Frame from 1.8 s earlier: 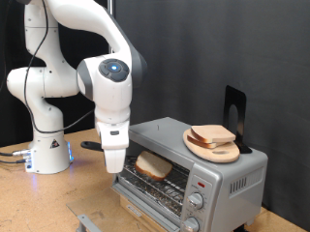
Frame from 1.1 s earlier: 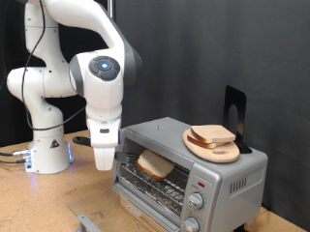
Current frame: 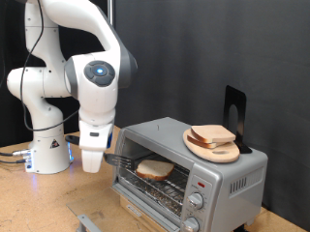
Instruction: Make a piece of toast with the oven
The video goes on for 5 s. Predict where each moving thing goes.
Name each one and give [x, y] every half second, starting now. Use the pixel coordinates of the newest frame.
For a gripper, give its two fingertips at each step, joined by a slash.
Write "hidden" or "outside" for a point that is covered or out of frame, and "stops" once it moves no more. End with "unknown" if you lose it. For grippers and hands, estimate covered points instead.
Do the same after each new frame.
spatula with blue grip block: [100, 153] [91, 152] [86, 140] [81, 126] [94, 118] [123, 105] [144, 102] [155, 114] [163, 124] stops
gripper: [94, 159]/[95, 148] [84, 158]/[86, 147] [79, 154]/[81, 144] [72, 132]/[76, 123] [83, 125]/[86, 116] [115, 112]/[115, 104] [142, 103]/[141, 95] [149, 117]/[149, 110] [157, 129]/[157, 121] [162, 131]/[159, 116] [169, 125]/[162, 112]

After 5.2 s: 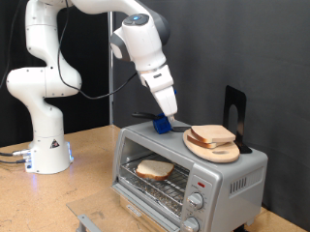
gripper: [170, 119]/[163, 108] [168, 116]/[162, 104] [143, 116]/[138, 103] [113, 116]/[108, 102] [108, 115]/[105, 96] [99, 117]/[101, 92] [81, 123]/[92, 95] [60, 126]/[72, 98] [51, 131]/[65, 105] [35, 171]/[53, 145] [39, 198]/[56, 171]

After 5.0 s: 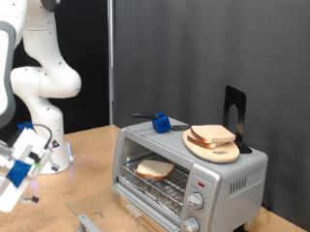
glass oven door with grey handle: [116, 218] [116, 218] [116, 218] [122, 207] [132, 190] [140, 183] [147, 178] [151, 175] stops
gripper: [39, 198]/[56, 171] [58, 212]/[73, 186] [77, 211]/[91, 185] [87, 189]/[94, 161] [100, 164]/[103, 135] [119, 146]/[122, 117] [121, 137]/[126, 109] [96, 153]/[105, 125] [92, 140]/[101, 113] [94, 161]/[105, 133] [95, 158]/[107, 130]

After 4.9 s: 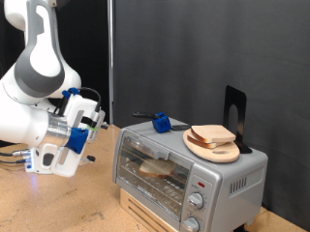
gripper: [94, 158]/[106, 130] [102, 169]/[113, 140] [109, 172]/[117, 142] [127, 193]/[135, 161] [136, 194]/[140, 161] [159, 220]/[166, 186] [157, 213]/[162, 180] [164, 230]/[168, 196] outside/[182, 209] outside/[193, 214] outside/[194, 212]

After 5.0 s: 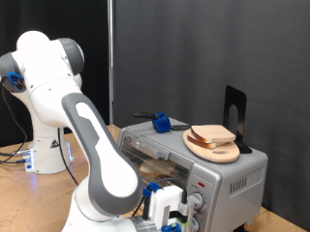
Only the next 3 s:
gripper: outside/[194, 212] [188, 230]/[190, 217] [188, 230]/[190, 217] [189, 228]/[189, 217] [189, 229]/[187, 219] [190, 224]/[189, 215] outside/[177, 210]

